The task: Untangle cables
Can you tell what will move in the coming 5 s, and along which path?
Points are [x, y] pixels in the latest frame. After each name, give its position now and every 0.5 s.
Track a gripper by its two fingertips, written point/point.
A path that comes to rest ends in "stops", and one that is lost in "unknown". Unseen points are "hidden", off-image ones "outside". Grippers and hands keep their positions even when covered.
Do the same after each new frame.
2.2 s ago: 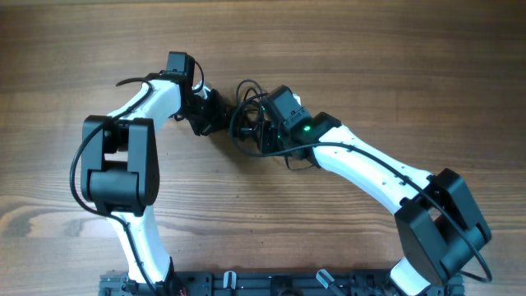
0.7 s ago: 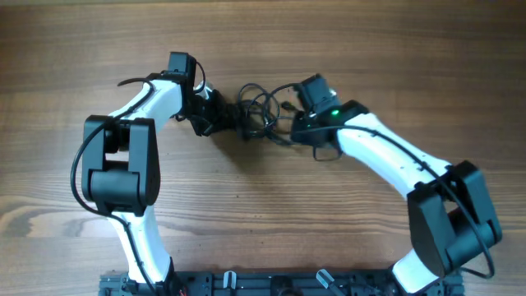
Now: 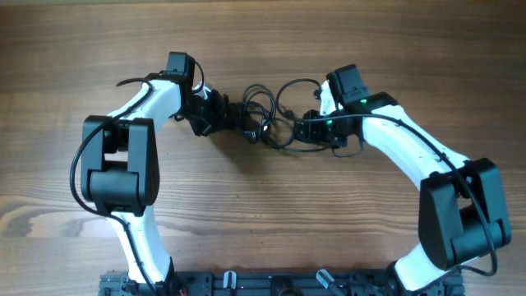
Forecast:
black cable: [278, 128] [265, 136] [265, 136] [262, 138] [261, 138] [268, 134] [272, 132] [271, 129] [270, 127] [273, 127] [273, 123]
robot's left gripper: [233, 124]/[234, 123] [232, 124]/[234, 123] [232, 124]/[234, 122] [232, 124]/[234, 122] [232, 124]/[234, 122] [232, 124]/[234, 122] [232, 124]/[234, 122] [220, 119]/[225, 112] [233, 125]/[237, 120] [250, 158]/[266, 136] [257, 133]/[257, 132]
robot's right gripper: [294, 136]/[308, 139] [260, 138]/[265, 138] [270, 134]/[283, 136] [247, 150]/[258, 151] [255, 140]/[264, 141] [258, 128]/[275, 129] [269, 135]/[269, 135] [275, 138]/[275, 138] [269, 124]/[269, 124] stops

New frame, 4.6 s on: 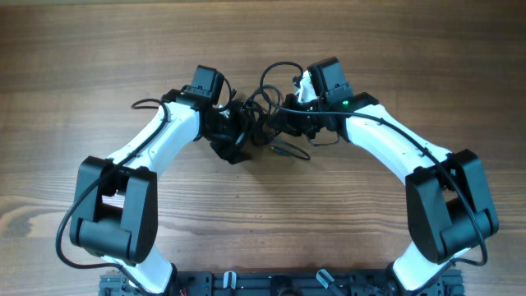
black cable: [273, 127] [273, 123] [275, 123] [279, 127] [284, 131] [285, 132] [286, 132] [286, 132] [284, 129] [282, 127] [279, 125]
coiled black cable with silver plug: [256, 117] [256, 105] [257, 101] [259, 103] [261, 105] [265, 107] [268, 109] [269, 109] [270, 106] stops
robot's left gripper: [253, 156]/[267, 136] [254, 127]/[254, 127] [226, 110]/[226, 110] [174, 121]/[174, 116] [244, 148]/[259, 126] [264, 144]/[274, 130] [270, 156]/[282, 142] [265, 153]/[277, 136] [271, 137]/[271, 136] [257, 110]/[258, 110] [222, 93]/[222, 93]
robot's right gripper: [269, 123]/[269, 123] [270, 122]/[270, 122] [276, 126]/[276, 126] [295, 126]/[295, 126] [293, 126]/[293, 126] [293, 126]/[293, 126] [293, 126]/[293, 126] [293, 126]/[293, 126] [293, 126]/[293, 126] [294, 125]/[294, 125] [289, 126]/[290, 126]

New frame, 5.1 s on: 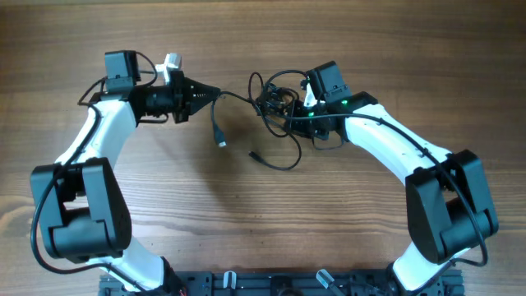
black cable: [278, 125] [271, 125] [273, 125] [268, 124] [263, 122] [261, 122] [262, 122] [263, 123] [263, 123] [266, 115] [291, 96]
coiled black cable with silver plug: [270, 105] [265, 110] [268, 109] [268, 111] [268, 114] [268, 116] [268, 117] [269, 116] [274, 116] [274, 117] [286, 114]
robot's left gripper: [219, 92]/[219, 92] [214, 93]/[214, 93] [227, 95]/[227, 95] [228, 95]/[228, 95] [220, 93]/[221, 93] [230, 96]/[231, 95] [230, 96]/[231, 95] [230, 96]/[231, 95] [224, 99]/[234, 93] [250, 107]/[263, 99] [247, 115]/[262, 106]
robot's right gripper: [286, 126]/[287, 126] [290, 117]/[309, 124] [265, 121]/[283, 120] [278, 112]/[299, 117] [265, 111]/[286, 112] [255, 119]/[273, 117] [253, 125]/[270, 124] [261, 125]/[264, 125] [257, 103]/[257, 103] [250, 93]/[250, 93] [266, 71]/[266, 72]

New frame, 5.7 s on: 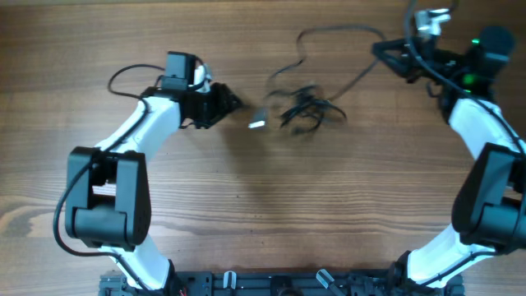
black cable: [325, 70] [316, 79] [308, 89] [299, 95] [285, 99] [273, 98] [274, 85] [285, 66] [308, 77] [311, 90] [316, 102]
coiled black cable with silver plug: [304, 110] [303, 113] [303, 116] [299, 119] [290, 125] [284, 128] [282, 126] [281, 124] [282, 124] [285, 123] [288, 122]
robot's left gripper: [228, 113]/[242, 103] [203, 113]/[218, 101] [226, 110]/[246, 96] [237, 111]/[260, 100] [240, 112]/[261, 100] [246, 114]/[266, 102] [258, 114]/[269, 108] [257, 111]/[258, 111] [232, 109]/[232, 109] [214, 117]/[238, 100] [226, 115]/[258, 99]
robot's right gripper: [375, 50]/[375, 50] [377, 78]/[377, 78] [327, 93]/[327, 93] [292, 89]/[292, 89] [273, 92]/[272, 92] [249, 86]/[249, 86] [247, 50]/[246, 50] outside outside [340, 44]/[340, 44] [352, 68]/[352, 68]

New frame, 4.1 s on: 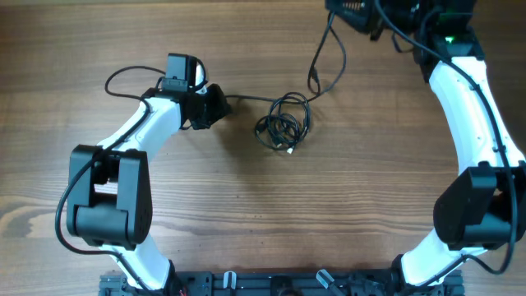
black cable: [311, 82] [311, 92] [319, 105] [332, 111] [334, 108] [324, 111] [320, 105] [321, 110] [323, 118] [326, 122] [368, 119]
coiled black cable with silver plug: [283, 123] [285, 123] [289, 122] [290, 123] [280, 123] [265, 117] [262, 116] stops
robot's left gripper: [229, 109]/[230, 109] [214, 118]/[240, 99] [233, 118]/[267, 105] [257, 129]/[292, 121] [265, 134]/[265, 134] [249, 125]/[250, 125] [250, 124]/[250, 124] [250, 124]/[250, 124] [249, 123]/[249, 123] [247, 123]/[247, 123] [244, 122]/[244, 122]
robot's right gripper: [327, 5]/[327, 6] [342, 49]/[342, 50] [359, 82]/[359, 82] [376, 122]/[379, 123] [364, 127]/[389, 133] [346, 128]/[374, 135] [312, 73]/[342, 74] [290, 87]/[303, 87] [293, 115]/[310, 111] [300, 125]/[300, 125] [349, 86]/[350, 86]

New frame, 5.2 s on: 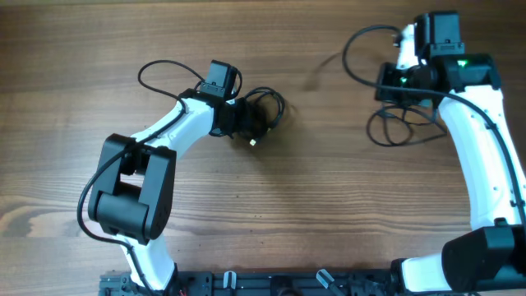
black cable: [394, 117] [417, 119] [408, 121] [423, 126] [464, 133] [484, 136] stops
coiled black cable with silver plug: [258, 114] [258, 114] [258, 114] [258, 114] [258, 114] [265, 116] [278, 120] [277, 120] [276, 121] [278, 123] [282, 126]
robot's left gripper: [244, 123]/[244, 123] [244, 123]/[244, 123] [243, 123]/[244, 123] [244, 123]/[245, 123] [244, 123]/[245, 123] [246, 123]/[246, 123] [262, 123]/[274, 120] [257, 113]/[257, 113] [258, 109]/[258, 109] [255, 110]/[256, 110] [254, 110]/[254, 110]
robot's right gripper: [385, 89]/[386, 90] [414, 87]/[428, 93] [365, 101]/[384, 108] [381, 129]/[396, 133] [464, 136]/[472, 142] [444, 108]/[473, 136] [455, 64]/[479, 91] [456, 61]/[481, 88] stops

